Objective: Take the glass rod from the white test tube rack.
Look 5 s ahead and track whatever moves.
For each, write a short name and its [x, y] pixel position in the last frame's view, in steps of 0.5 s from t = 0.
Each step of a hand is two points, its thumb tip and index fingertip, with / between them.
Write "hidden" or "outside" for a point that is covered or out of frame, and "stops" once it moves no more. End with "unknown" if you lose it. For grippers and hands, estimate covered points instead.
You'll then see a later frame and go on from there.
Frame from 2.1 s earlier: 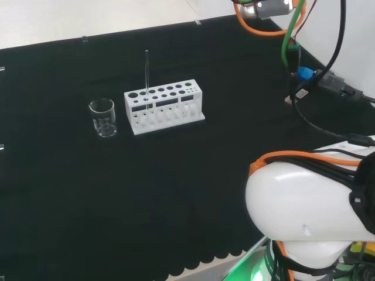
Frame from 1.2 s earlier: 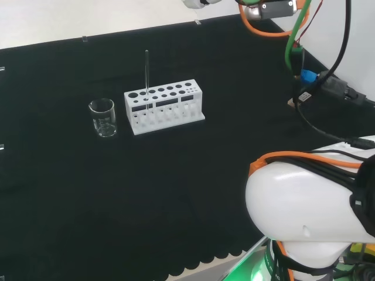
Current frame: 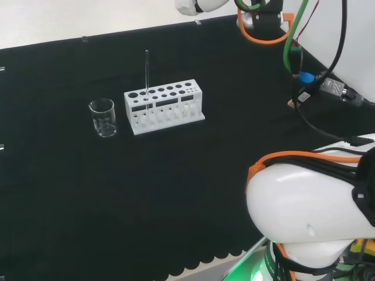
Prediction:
white and black robot hand: [179, 8]/[181, 0] [178, 13]/[180, 0] [177, 18]/[179, 0] [175, 23]/[177, 0] [166, 29]/[169, 1] [157, 35]/[161, 4] [149, 41]/[153, 13] [141, 47]/[145, 22] [134, 57]/[138, 34] [135, 64]/[138, 42] [139, 67]/[142, 47]

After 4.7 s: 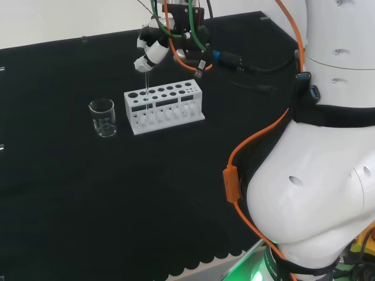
clear glass rod: [147, 86] [147, 86] [147, 86] [147, 86] [147, 86] [147, 86] [147, 86] [147, 85] [147, 84] [146, 75] [149, 66]
white and black robot hand: [137, 66]/[140, 45] [139, 67]/[143, 48] [141, 70]/[142, 52] [142, 70]/[141, 55] [142, 68]/[142, 55] [142, 66]/[142, 56] [143, 69]/[143, 60] [143, 70]/[142, 61] [143, 68]/[141, 59] [144, 59]/[142, 49] [148, 50]/[146, 40]

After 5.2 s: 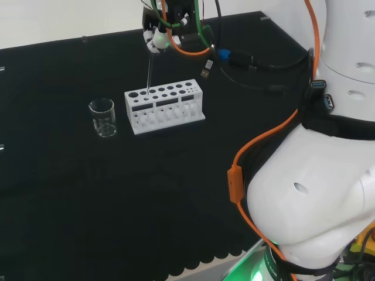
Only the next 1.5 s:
clear glass rod: [151, 63] [149, 59] [148, 56] [146, 53]
white and black robot hand: [150, 47]/[148, 37] [147, 44]/[145, 34] [144, 41]/[142, 30] [142, 38]/[140, 28]

